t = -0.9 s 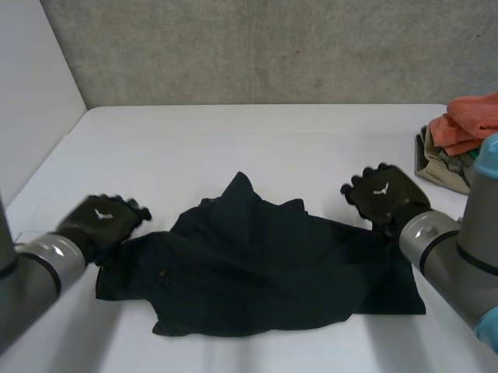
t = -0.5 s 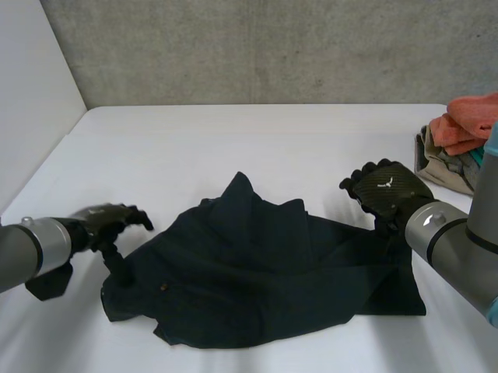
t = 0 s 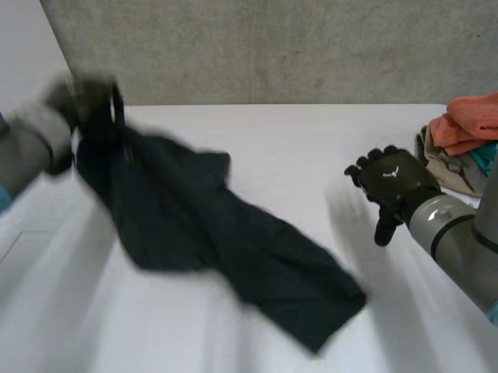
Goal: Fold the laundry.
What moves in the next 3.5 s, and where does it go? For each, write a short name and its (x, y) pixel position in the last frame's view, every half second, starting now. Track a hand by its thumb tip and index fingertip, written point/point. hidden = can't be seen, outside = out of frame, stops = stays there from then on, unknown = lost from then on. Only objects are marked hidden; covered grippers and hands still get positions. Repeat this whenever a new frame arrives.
dark green shorts: (214, 225) (215, 138) (249, 237) (245, 233) (230, 216) (216, 198) stops
left robot hand: (109, 144)/(119, 120) (264, 141)/(282, 113) (212, 223)/(256, 165) (201, 277)/(227, 228) (183, 215)/(210, 169) (165, 154)/(193, 111) (178, 206)/(192, 173) (191, 257)/(191, 235)
right robot hand: (381, 242)/(346, 173) (402, 215)/(374, 147) (378, 242)/(336, 179) (362, 305)/(319, 244) (328, 246)/(300, 201) (294, 186)/(282, 159) (295, 188)/(282, 159) (296, 190)/(282, 160)

